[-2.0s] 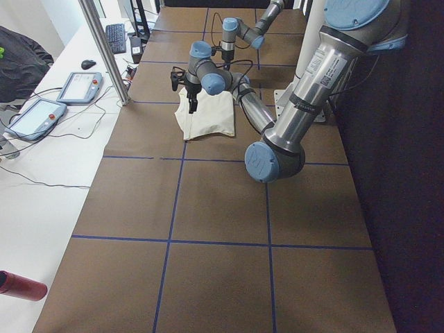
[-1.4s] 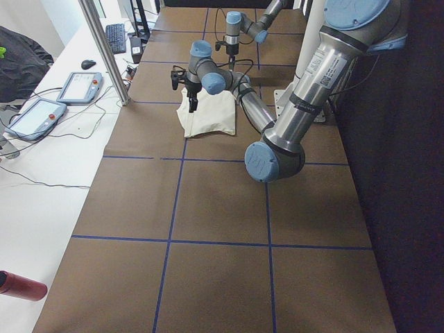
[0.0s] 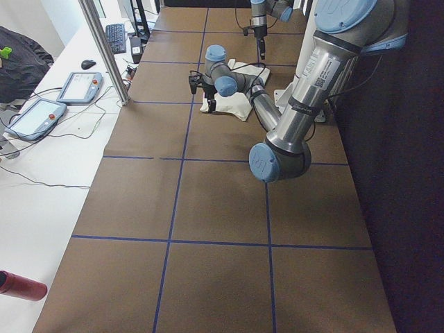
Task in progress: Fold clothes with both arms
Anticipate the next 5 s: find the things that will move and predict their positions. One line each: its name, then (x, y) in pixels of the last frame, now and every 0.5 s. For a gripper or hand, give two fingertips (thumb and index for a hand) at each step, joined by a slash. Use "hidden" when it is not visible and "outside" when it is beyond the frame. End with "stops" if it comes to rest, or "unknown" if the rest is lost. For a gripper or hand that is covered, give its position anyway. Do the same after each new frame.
cream cloth garment: (234, 90) (234, 90) (234, 90) (234, 90) (234, 90) (233, 90) (232, 90) (230, 91) (226, 93) (217, 98) (208, 104)
robot's left gripper: (209, 112)/(206, 99) (240, 114)/(233, 104) (251, 115)/(244, 108) (250, 116)/(242, 108) (247, 119)/(240, 111) (247, 121)/(239, 114) (246, 121)/(240, 115) (242, 117)/(242, 116) (219, 120)/(218, 119) (186, 120)/(186, 120) (165, 114)/(165, 114)
robot's right gripper: (263, 59)/(262, 56) (241, 47)/(242, 46) (238, 47)/(238, 45) (236, 47)/(237, 46) (235, 49)/(236, 48) (235, 49)/(236, 48) (235, 49)/(236, 48) (235, 50)/(235, 48) (234, 50)/(235, 48) stops

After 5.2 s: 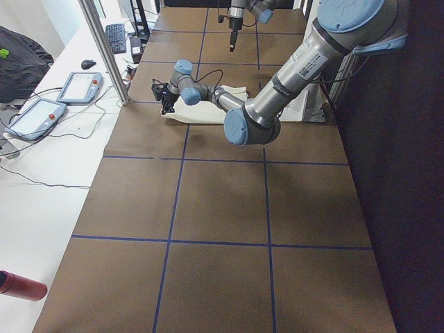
robot's left gripper: (163, 114)/(163, 114) (159, 117)/(156, 110) (167, 120)/(165, 107) (187, 113)/(185, 98) (192, 114)/(190, 99) (193, 115)/(192, 100) (195, 115)/(193, 100) (196, 115)/(194, 100) (196, 116)/(194, 101) (198, 115)/(196, 101) (202, 115)/(199, 101)
robot's right gripper: (231, 52)/(233, 50) (229, 54)/(231, 51) (225, 62)/(226, 58) (229, 82)/(229, 74) (238, 96)/(237, 85) (239, 96)/(238, 84) (239, 95)/(238, 83) (238, 94)/(237, 82) (237, 93)/(236, 81) (236, 90)/(235, 78) (231, 85)/(230, 73)

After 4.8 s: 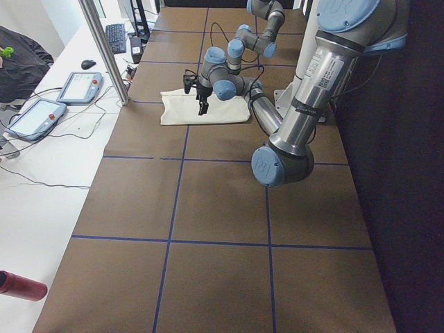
green-handled tool: (6, 52) (7, 52) (8, 52) (8, 52) (10, 52) (12, 52) (12, 52) (13, 52) stops
robot's left gripper: (200, 115)/(198, 101) (203, 115)/(200, 100) (204, 114)/(201, 100) (221, 116)/(214, 103) (247, 119)/(238, 109) (253, 121)/(244, 112) (250, 122)/(243, 115) (250, 122)/(244, 116) (247, 119)/(247, 118) (249, 115)/(249, 114) (249, 114)/(249, 113)
robot's right gripper: (234, 88)/(233, 76) (229, 82)/(228, 70) (224, 76)/(222, 65) (223, 76)/(221, 67) (224, 75)/(223, 68) (224, 76)/(224, 68) (224, 76)/(224, 68) (224, 76)/(224, 68) (224, 76)/(223, 68) (228, 79)/(229, 72) (233, 87)/(240, 80)

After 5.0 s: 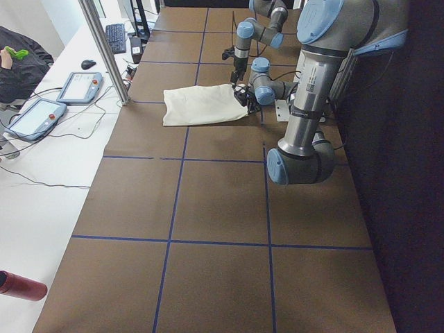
cream cloth garment: (205, 105) (205, 105) (205, 105) (205, 105) (205, 105) (206, 105) (206, 104) (210, 104) (216, 103) (222, 102) (213, 103)
green-handled tool: (16, 53) (11, 52) (12, 52) (14, 53) (14, 53) (16, 53) (19, 54) (21, 54) (22, 55) stops
person's hand: (9, 53)/(6, 48) (6, 53)/(2, 47) (7, 53)/(4, 47) (8, 53)/(6, 48) (8, 53)/(6, 48) (9, 54)/(9, 48) (12, 54)/(13, 49) (14, 55)/(16, 50) (15, 55)/(18, 50) stops
robot's left gripper: (249, 114)/(249, 113) (249, 113)/(249, 113) (249, 113)/(249, 113) (249, 114)/(249, 113) (249, 114)/(249, 113) (249, 114)/(249, 113) (249, 114)/(249, 113) (251, 108)/(251, 108) (263, 102)/(263, 101) (258, 98)/(258, 97) (226, 94)/(225, 93)
robot's right gripper: (234, 87)/(240, 80) (238, 90)/(245, 83) (238, 93)/(245, 86) (239, 94)/(246, 86) (239, 94)/(245, 88) (240, 94)/(244, 90) (240, 93)/(240, 92) (244, 90)/(244, 90) (258, 83)/(258, 83) (243, 79)/(244, 78) (221, 78)/(221, 78)

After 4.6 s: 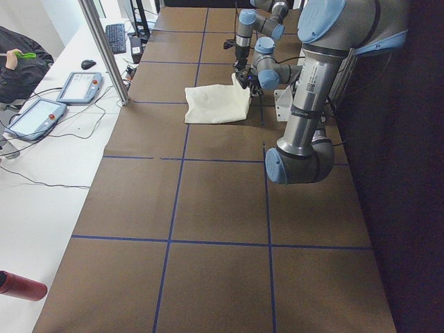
cream cloth garment: (219, 102) (212, 103) (205, 105) (205, 105) (204, 105) (204, 105) (204, 105) (205, 105) (206, 104) (208, 104) (211, 103)
green-handled tool: (24, 55) (26, 55) (26, 55) (19, 54) (12, 53) (7, 52) stops
person's hand: (17, 56)/(19, 50) (18, 56)/(21, 51) (19, 56)/(22, 51) (13, 56)/(14, 51) (7, 56)/(5, 50) (3, 56)/(0, 50) outside outside outside outside (1, 57)/(0, 51)
robot's left gripper: (251, 97)/(251, 96) (219, 94)/(218, 93) (200, 105)/(199, 104) (189, 112)/(185, 103) (189, 114)/(185, 98) (205, 112)/(200, 97) (213, 112)/(208, 97) (222, 111)/(219, 96) (228, 111)/(225, 96) (235, 111)/(233, 96) (246, 112)/(243, 97)
robot's right gripper: (238, 78)/(238, 78) (216, 78)/(217, 78) (200, 84)/(201, 84) (186, 78)/(193, 74) (182, 71)/(190, 66) (178, 64)/(185, 59) (176, 61)/(184, 55) stops

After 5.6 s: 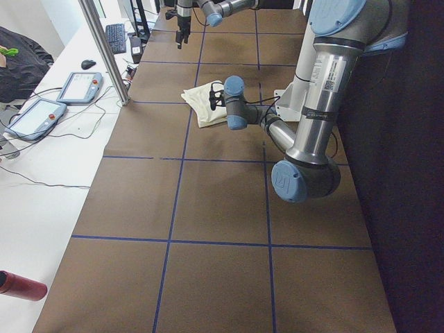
green-handled tool: (8, 51) (11, 51) (13, 51) (16, 52) (20, 52) (22, 53) (22, 53) (23, 54) stops
person's hand: (3, 56)/(0, 49) (5, 54)/(4, 48) (7, 53)/(8, 47) (10, 53)/(11, 48) (13, 53)/(15, 48) (15, 53)/(18, 49) (15, 53)/(17, 49) (17, 54)/(20, 50) (19, 55)/(23, 51) stops
robot's left gripper: (231, 117)/(229, 100) (186, 135)/(190, 118) (147, 186)/(161, 170) (148, 228)/(166, 210) (166, 246)/(180, 224) (179, 245)/(187, 221) (185, 239)/(190, 214) stops
robot's right gripper: (180, 49)/(186, 44) (187, 31)/(189, 24) (203, 14)/(202, 7) outside outside outside (214, 1)/outside stops

